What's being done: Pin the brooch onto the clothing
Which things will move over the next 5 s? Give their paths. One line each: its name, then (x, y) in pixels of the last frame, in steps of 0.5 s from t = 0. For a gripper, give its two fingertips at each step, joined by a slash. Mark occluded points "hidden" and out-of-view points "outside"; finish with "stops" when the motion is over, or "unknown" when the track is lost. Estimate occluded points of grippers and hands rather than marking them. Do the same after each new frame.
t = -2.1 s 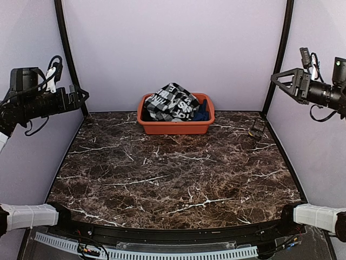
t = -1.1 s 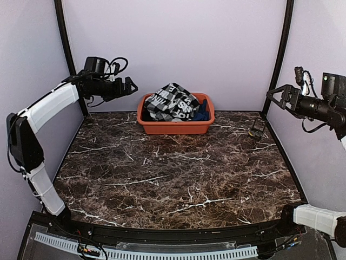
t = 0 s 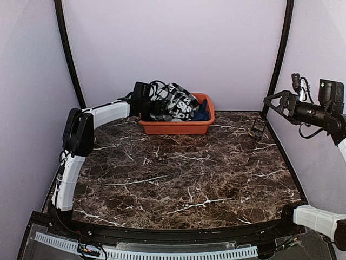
black and white checked shirt: (172, 104) (173, 104) (174, 99) (178, 107) (176, 134) (166, 142) (166, 149) (166, 148) (167, 145) (167, 141) (160, 128)
left gripper: (169, 105)/(167, 110) (165, 98)/(164, 102) (171, 67)/(171, 69) (182, 68)/(181, 71) (175, 128)/(174, 132) (157, 140)/(156, 144) (136, 135)/(135, 140) (148, 152)/(147, 158) (147, 138)/(146, 143) (144, 122)/(143, 126) (125, 92)/(125, 95)
right gripper: (264, 99)/(264, 101) (263, 101)/(263, 103) (261, 98)/(261, 100) (251, 103)/(252, 106) (231, 117)/(232, 121) (204, 118)/(204, 123) (195, 115)/(196, 121) (192, 118)/(193, 124) (201, 116)/(201, 120) (209, 111)/(209, 115) (209, 96)/(209, 100)

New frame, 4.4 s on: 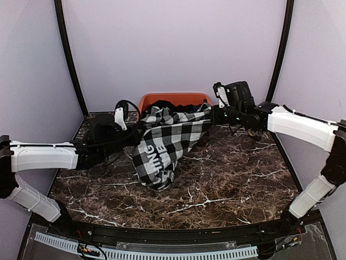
black and white checked shirt: (168, 142) (161, 130) (154, 117) (181, 122) (180, 130) (182, 130) (156, 156) (144, 168) (144, 168) (143, 168) (149, 166)
left gripper: (146, 126)/(145, 129) (127, 96)/(127, 99) (108, 65)/(109, 69) (141, 93)/(142, 96) (143, 93)/(144, 96) (147, 94)/(147, 97) (153, 106)/(152, 111) (145, 117)/(144, 123) (123, 131)/(123, 138) (112, 138)/(112, 146) (109, 140)/(109, 148)
right gripper: (209, 113)/(209, 116) (209, 98)/(209, 102) (209, 83)/(209, 87) (237, 73)/(237, 76) (240, 79)/(240, 82) (259, 73)/(260, 76) (253, 103)/(257, 106) (227, 124)/(230, 131) (177, 146)/(181, 153) (160, 156)/(165, 162) (170, 151)/(173, 154)

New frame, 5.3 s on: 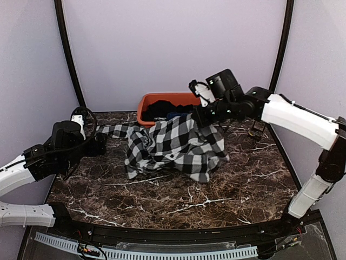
black and white checked shirt: (174, 148) (202, 154) (188, 129) (195, 137) (197, 139) (198, 139) (199, 132) (200, 122) (186, 123) (179, 89) (178, 86)
left gripper: (107, 139)/(107, 147) (139, 155)/(138, 163) (150, 170)/(147, 179) (169, 182)/(166, 190) (181, 184)/(180, 191) (181, 180)/(180, 185) (173, 155)/(172, 158) (143, 113)/(143, 115) (110, 107)/(109, 110) (93, 62)/(93, 65) (94, 51)/(94, 54)
right gripper: (194, 116)/(195, 119) (216, 109)/(217, 112) (207, 57)/(208, 61) (199, 58)/(201, 62) (204, 61)/(206, 64) (206, 63)/(208, 66) (220, 63)/(221, 66) (252, 62)/(252, 66) (256, 71)/(257, 75) (268, 26)/(268, 30) (268, 23)/(269, 27)

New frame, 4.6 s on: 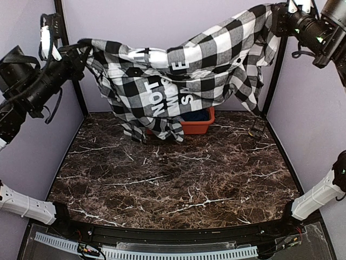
black and white checked shirt: (178, 76) (178, 90) (178, 104) (182, 123) (189, 138) (183, 138) (183, 171) (183, 175) stops
left gripper: (90, 46)/(90, 49) (95, 53)/(95, 56) (99, 60)/(99, 63) (114, 88)/(114, 91) (123, 127)/(122, 130) (97, 116)/(96, 119) (126, 148)/(124, 150) (129, 152)/(125, 156) (125, 152)/(124, 159) (129, 179)/(128, 187) (133, 152)/(131, 160)
right gripper: (272, 9)/(272, 12) (267, 29)/(267, 33) (262, 50)/(263, 53) (255, 78)/(256, 82) (257, 103)/(258, 107) (267, 101)/(269, 104) (238, 132)/(244, 135) (231, 136)/(237, 140) (233, 148)/(237, 156) (229, 175)/(234, 181) (225, 149)/(228, 155)

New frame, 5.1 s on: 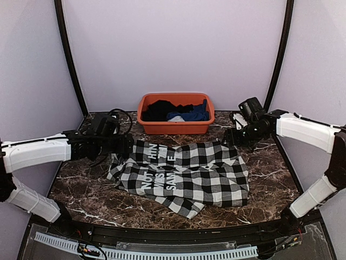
left gripper: (133, 143)/(130, 153) (138, 145)/(132, 152) (144, 147)/(134, 151) (147, 147)/(135, 150) (142, 148)/(134, 150) (137, 157)/(134, 159) (138, 169)/(134, 171) (131, 160)/(126, 165) (125, 156)/(118, 162) (123, 158)/(116, 164) (122, 157)/(116, 163)
right gripper: (222, 141)/(227, 146) (216, 142)/(223, 146) (210, 144)/(219, 147) (208, 146)/(218, 147) (214, 148)/(221, 150) (220, 157)/(223, 159) (222, 165)/(225, 166) (226, 141)/(231, 145) (237, 121)/(242, 127) (245, 123)/(252, 127) (242, 125)/(252, 129)

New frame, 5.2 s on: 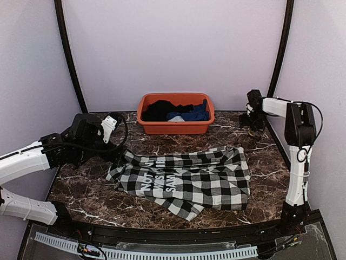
small black case with gold brooch: (256, 131) (256, 131) (256, 131) (256, 131) (255, 130) (254, 130) (254, 132) (255, 135) (255, 138) stops
right gripper: (241, 126)/(252, 129) (241, 127)/(252, 131) (241, 128)/(253, 132) (241, 129)/(253, 133) (242, 129)/(253, 133) (243, 130)/(252, 133) (244, 133)/(253, 135) (245, 137)/(254, 139) (246, 140)/(255, 142) stops

